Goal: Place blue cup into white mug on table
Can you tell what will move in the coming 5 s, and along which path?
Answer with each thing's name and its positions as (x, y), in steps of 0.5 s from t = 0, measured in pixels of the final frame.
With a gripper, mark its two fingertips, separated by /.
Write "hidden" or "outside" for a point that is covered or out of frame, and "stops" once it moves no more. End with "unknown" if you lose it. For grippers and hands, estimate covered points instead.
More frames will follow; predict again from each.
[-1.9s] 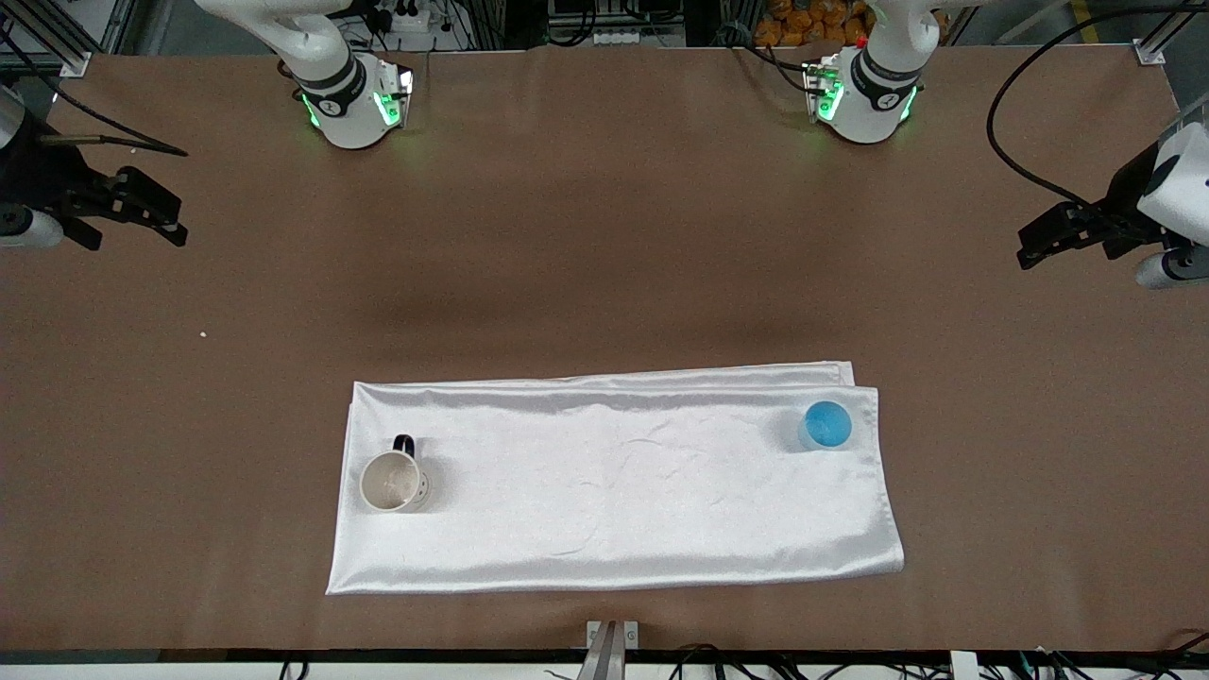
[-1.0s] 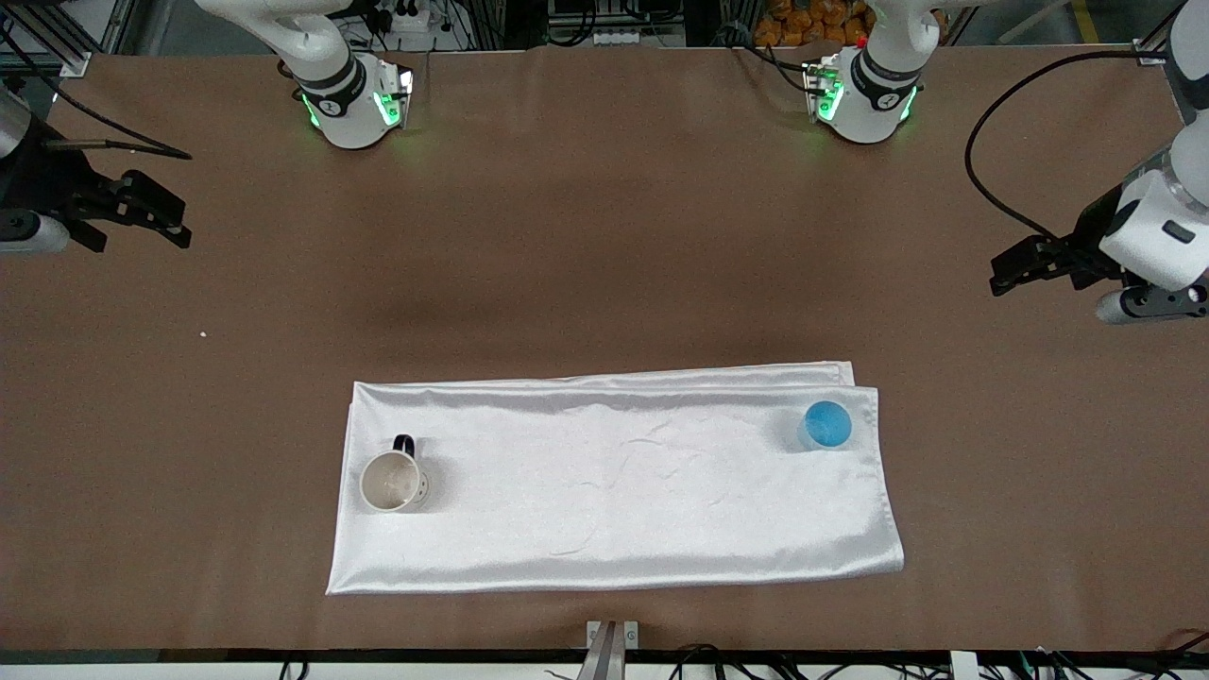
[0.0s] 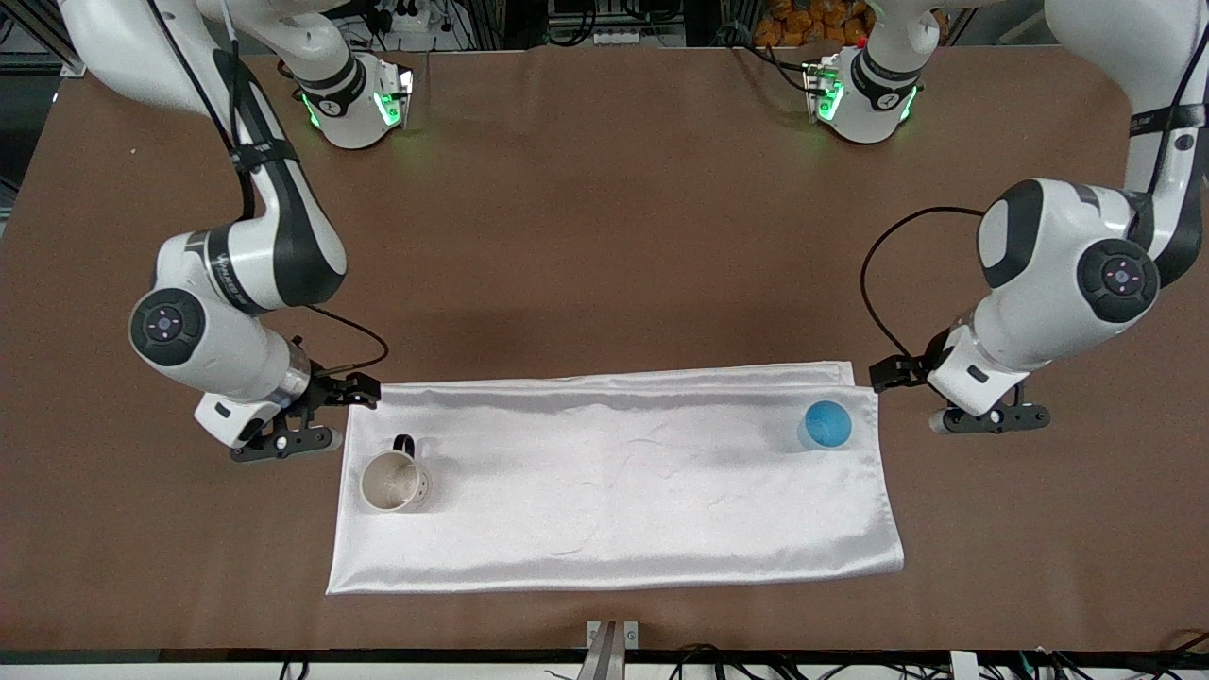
white mug with black handle: (395, 480) (395, 480) (396, 481) (399, 486) (398, 495) (374, 484) (351, 440) (349, 389) (419, 349) (504, 320) (554, 315)
blue cup: (826, 425) (826, 425) (826, 425) (826, 425) (826, 425) (827, 425) (829, 428) (829, 428) (836, 421) (842, 405) (819, 390)
robot's left gripper: (877, 387)/(936, 385) (845, 416)/(898, 412) (833, 426)/(884, 422) (828, 424)/(876, 422) (831, 424)/(866, 422) (844, 425)/(846, 424) (847, 429)/(849, 429) (851, 432)/(853, 432) (856, 425)/(858, 425) (867, 406)/(870, 406) (853, 394)/(856, 394)
robot's right gripper: (313, 413)/(371, 403) (352, 437)/(405, 430) (368, 448)/(420, 443) (378, 467)/(429, 462) (398, 472)/(414, 470) (394, 464)/(400, 463) (345, 408)/(351, 408) (349, 350)/(355, 349) (426, 322)/(432, 322) (515, 281)/(520, 281) (568, 288)/(574, 288)

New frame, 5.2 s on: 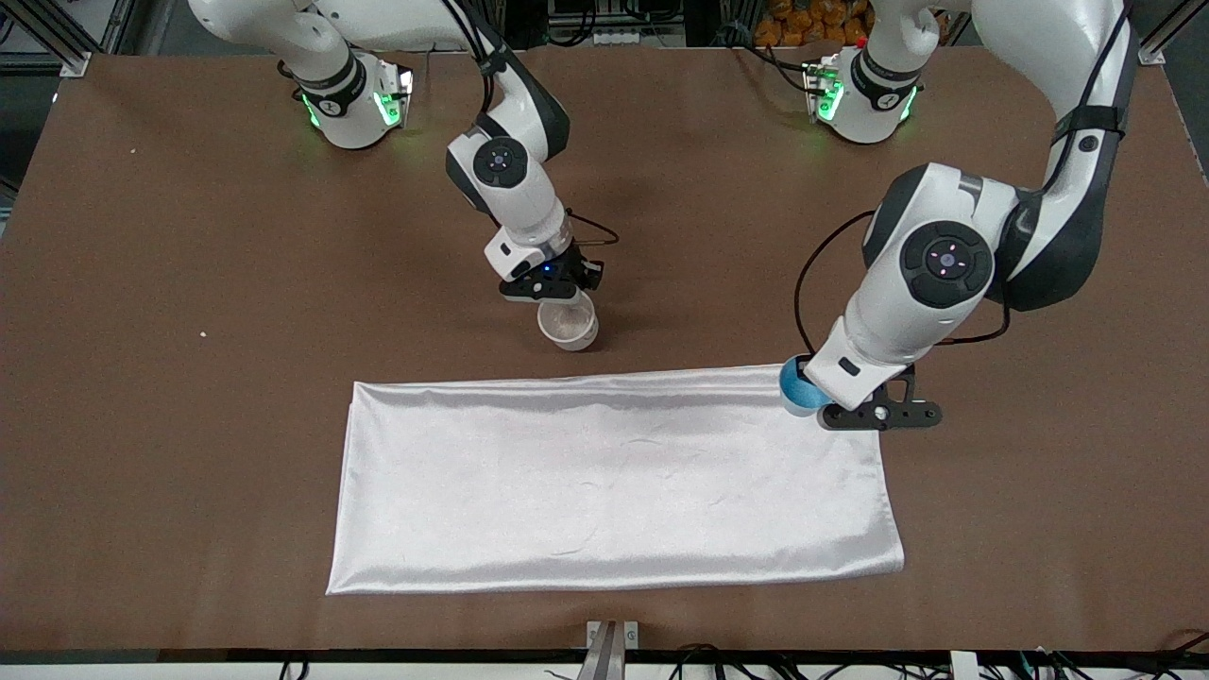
blue cup: (803, 385) (764, 371) (721, 353) (665, 336) (606, 319) (569, 308) (567, 311) (571, 322) stops
robot's left gripper: (829, 386)/(832, 386) (788, 369)/(791, 369) (744, 347)/(746, 347) (703, 327)/(706, 327) (632, 308)/(634, 308) (592, 298)/(594, 298) (584, 299)/(586, 299) (586, 308)/(598, 305) (594, 342)/(647, 328) (692, 348)/(759, 333) (824, 344)/(897, 338)
robot's right gripper: (576, 291)/(581, 292) (578, 297)/(594, 299) (552, 287)/(598, 297) (391, 332)/(446, 335) (235, 388)/(292, 386) (253, 388)/(311, 388) (225, 337)/(283, 331) (215, 322)/(274, 315) (120, 295)/(192, 290) (99, 282)/(174, 276) (102, 282)/(176, 275)

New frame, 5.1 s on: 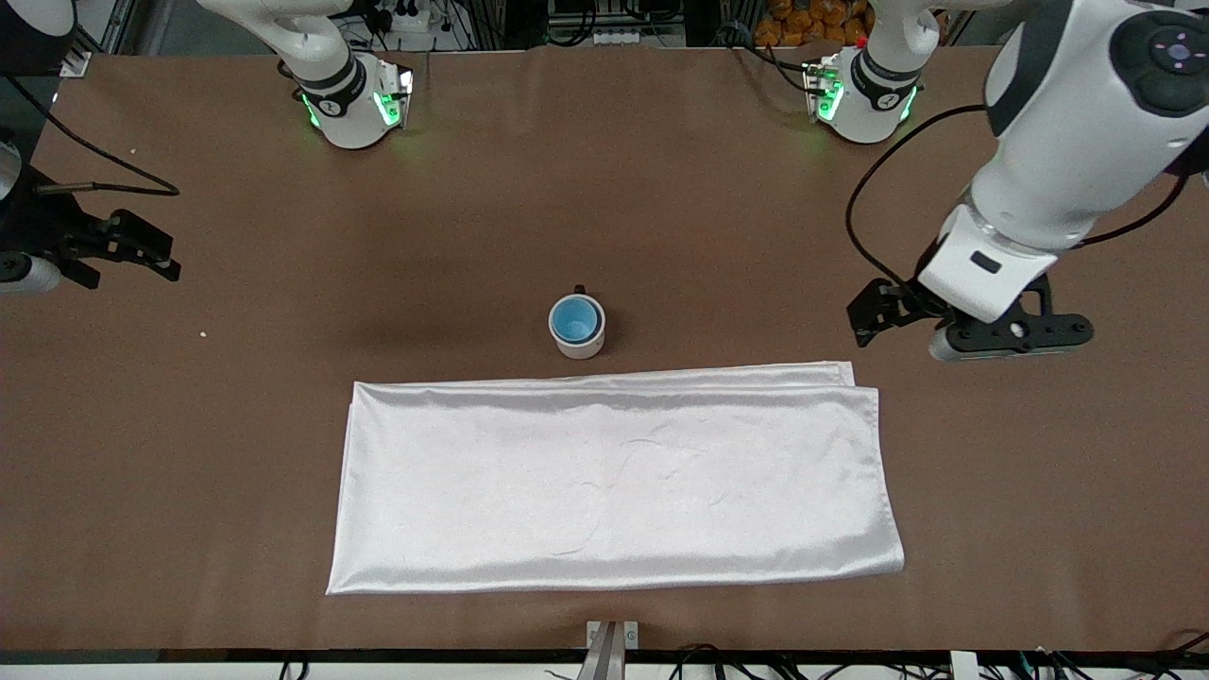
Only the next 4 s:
robot's left gripper: (860, 341)/(934, 336) (945, 317)/(1024, 318) (975, 307)/(1054, 306) (987, 296)/(1063, 293) (988, 281)/(1065, 277) (981, 275)/(1057, 272) (981, 274)/(1055, 271) (983, 266)/(1057, 263) (985, 261)/(1059, 257)

